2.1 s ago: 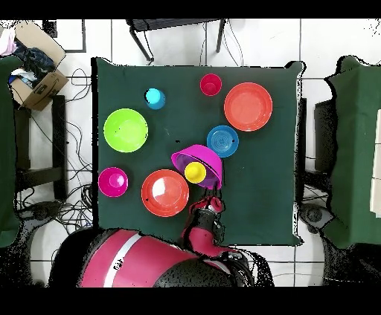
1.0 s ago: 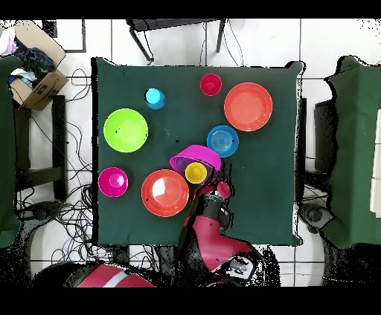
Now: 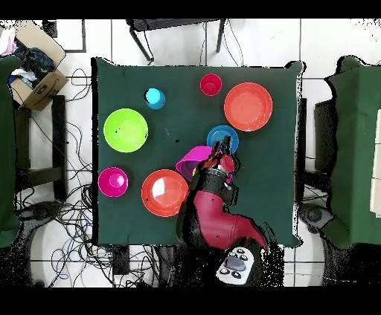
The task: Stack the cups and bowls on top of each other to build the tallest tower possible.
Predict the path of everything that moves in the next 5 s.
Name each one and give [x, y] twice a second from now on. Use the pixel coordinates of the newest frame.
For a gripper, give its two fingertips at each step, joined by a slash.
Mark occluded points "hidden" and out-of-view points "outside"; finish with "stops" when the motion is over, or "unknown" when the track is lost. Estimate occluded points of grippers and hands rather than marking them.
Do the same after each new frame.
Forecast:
gripper: [219, 141]/[228, 137] [221, 139]/[230, 135] [217, 146]/[225, 141] [213, 149]/[221, 143] [212, 150]/[219, 144] [211, 153]/[218, 147] [210, 156]/[217, 150] [212, 160]/[218, 153] stops

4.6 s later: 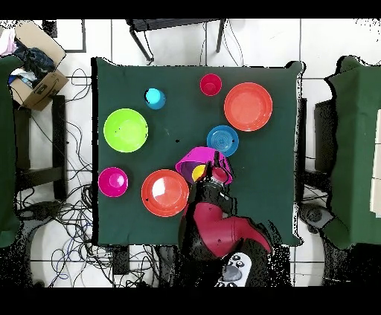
gripper: [211, 162]/[217, 155] [210, 163]/[217, 156] [209, 166]/[215, 159] [208, 171]/[213, 164] [210, 173]/[215, 166] [208, 169]/[213, 163] stops

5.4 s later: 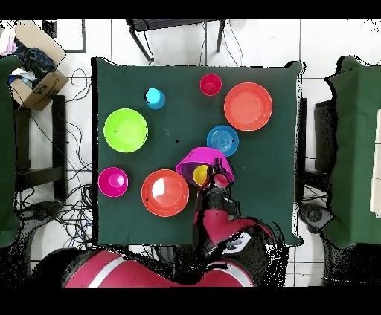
large magenta bowl: [205, 166] [205, 166] [204, 166] [202, 165] [206, 170] [217, 179] [201, 169] [182, 172] [183, 179] [193, 167] [205, 151]
purple bowl: [203, 171] [203, 171] [203, 171] [201, 171] [205, 175] [215, 182] [199, 173] [182, 175] [182, 181] [192, 170] [204, 154]
yellow cup: [203, 175] [203, 175] [202, 175] [201, 175] [203, 178] [211, 182] [199, 175] [188, 180] [190, 187] [198, 177] [209, 162]
gripper: [210, 167]/[216, 160] [209, 164]/[215, 157] [211, 157]/[211, 157] [210, 158]/[210, 158] [218, 160]/[218, 160] [234, 166]/[234, 166] [215, 150]/[215, 150] [199, 152]/[199, 152] [200, 156]/[200, 156] [212, 143]/[212, 143] [226, 128]/[226, 128]

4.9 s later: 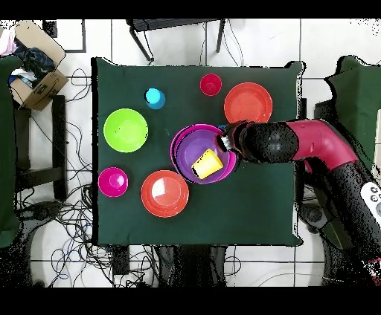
large magenta bowl: [204, 153] [211, 143] [215, 136] [218, 135] [214, 143] [200, 164] [183, 175] [169, 175] [164, 180] [167, 188] [168, 190]
purple bowl: [202, 156] [210, 146] [214, 139] [217, 138] [213, 146] [199, 167] [183, 177] [168, 177] [163, 181] [166, 190] [168, 193]
yellow cup: [207, 164] [215, 155] [220, 146] [223, 145] [220, 152] [208, 173] [193, 183] [180, 182] [174, 188] [175, 197] [175, 200]
gripper: [224, 130]/[224, 130] [230, 120]/[230, 120] [233, 112]/[233, 112] [235, 110]/[235, 110] [232, 119]/[232, 119] [212, 140]/[212, 140] [192, 150]/[192, 150] [176, 146]/[176, 146] [171, 152]/[171, 152] [180, 164]/[180, 164] [181, 168]/[181, 168]

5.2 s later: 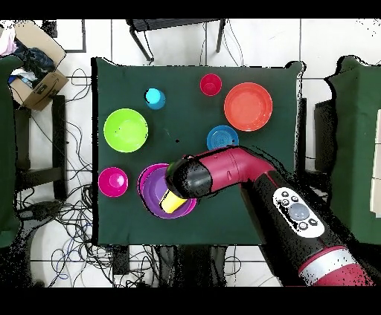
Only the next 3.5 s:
yellow cup: [174, 199] [163, 193] [162, 191] [162, 192] [160, 196] [158, 193] stops
gripper: [180, 168]/[180, 168] [180, 170]/[180, 170] [185, 172]/[185, 172] [185, 174]/[185, 174] [180, 179]/[180, 178] [172, 182]/[181, 173] [176, 179]/[186, 171] [180, 168]/[191, 160]

